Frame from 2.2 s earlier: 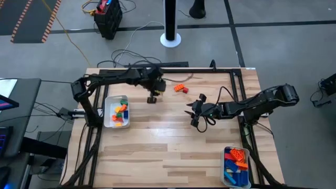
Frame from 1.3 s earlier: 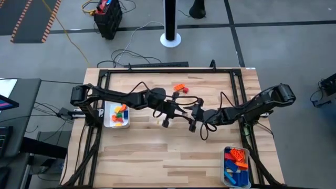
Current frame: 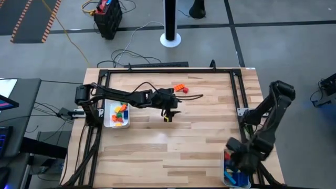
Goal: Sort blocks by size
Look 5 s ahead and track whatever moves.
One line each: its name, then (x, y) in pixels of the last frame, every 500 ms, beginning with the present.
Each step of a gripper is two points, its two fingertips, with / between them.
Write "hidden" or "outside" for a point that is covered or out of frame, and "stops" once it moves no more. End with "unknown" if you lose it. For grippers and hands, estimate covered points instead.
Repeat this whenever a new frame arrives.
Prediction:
long orange brick: (179, 88) (179, 88) (179, 88) (179, 88) (179, 88) (183, 98) (191, 115) (194, 126) (194, 127) (195, 130) (212, 150)
robot's left gripper: (181, 103)/(181, 111) (179, 99)/(179, 108) (180, 89)/(181, 97) (179, 83)/(181, 90) (178, 86)/(178, 90) (180, 83)/(181, 87) (192, 115)/(191, 119) (195, 125)/(193, 129) (195, 126)/(193, 130) (196, 126)/(193, 132) (193, 123)/(189, 132)
robot's right gripper: (230, 159)/(231, 156) (232, 164)/(237, 160) (226, 142)/(230, 137) (211, 141)/(213, 136) (208, 142)/(210, 137) (209, 137)/(212, 132) (204, 132)/(206, 126) (197, 137)/(198, 128) (197, 133)/(196, 125) (195, 130)/(195, 126) (209, 147)/(209, 142)

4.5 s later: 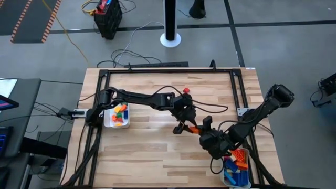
long orange brick: (195, 130) (212, 150) (222, 162) (227, 168) (232, 173) (236, 174) stops
robot's left gripper: (196, 126)/(193, 132) (193, 123)/(189, 132) (187, 121)/(184, 130) (187, 120)/(184, 129) (187, 110)/(185, 120) (187, 91)/(186, 101) (190, 84)/(193, 92) (187, 84)/(190, 91) (185, 85)/(187, 91) (193, 84)/(192, 91) (191, 85)/(190, 91)
robot's right gripper: (195, 130)/(195, 126) (209, 147)/(209, 142) (233, 166)/(234, 162) (233, 180)/(235, 176) (238, 178)/(244, 171) (229, 152)/(234, 145) (218, 139)/(222, 132) (216, 141)/(219, 133) (214, 140)/(218, 132) (210, 139)/(214, 132) (211, 137)/(215, 129)

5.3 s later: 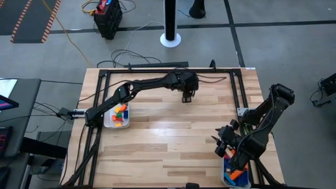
small red cube: hidden hidden (186, 90) hidden hidden hidden hidden hidden hidden hidden (159, 110)
robot's left gripper: (190, 86)/(190, 92) (188, 87)/(188, 91) (174, 89)/(175, 91) (162, 98)/(163, 103) (159, 106)/(160, 112) (156, 104)/(157, 110) (153, 106)/(154, 112) (153, 107)/(154, 113) (150, 103)/(151, 109) (150, 104)/(151, 110) (152, 106)/(153, 112)
robot's right gripper: (211, 136)/(215, 129) (209, 121)/(214, 115) (200, 107)/(204, 101) (191, 101)/(193, 95) (187, 95)/(188, 89) (186, 92)/(185, 86) (190, 95)/(188, 89) (190, 103)/(188, 97) (179, 115)/(176, 109) (172, 113)/(170, 105) (158, 112)/(157, 105)

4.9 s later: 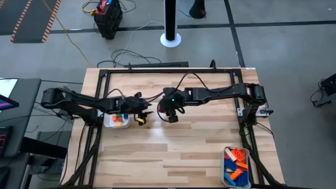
small red cube: (160, 110) (155, 109) (150, 109) (145, 108) (145, 107) (143, 107) (135, 110) (126, 112) (119, 114) stops
robot's left gripper: (152, 105)/(153, 111) (152, 111)/(153, 117) (152, 106)/(153, 113) (150, 104)/(152, 111) (149, 102)/(151, 108) (149, 102)/(151, 107) (133, 102)/(136, 106) (122, 105)/(125, 108) (121, 107)/(125, 113) (130, 106)/(133, 114) (132, 109)/(133, 119)
robot's right gripper: (161, 112)/(160, 105) (148, 112)/(147, 104) (145, 113)/(144, 104) (145, 112)/(145, 103) (146, 111)/(146, 102) (151, 112)/(150, 103) (175, 115)/(176, 107) (178, 118)/(178, 111) (179, 118)/(179, 110) (190, 118)/(190, 112) (201, 118)/(200, 113)

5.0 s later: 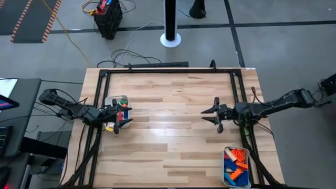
robot's right gripper: (201, 118)/(200, 113) (207, 113)/(207, 108) (211, 116)/(210, 110) stops

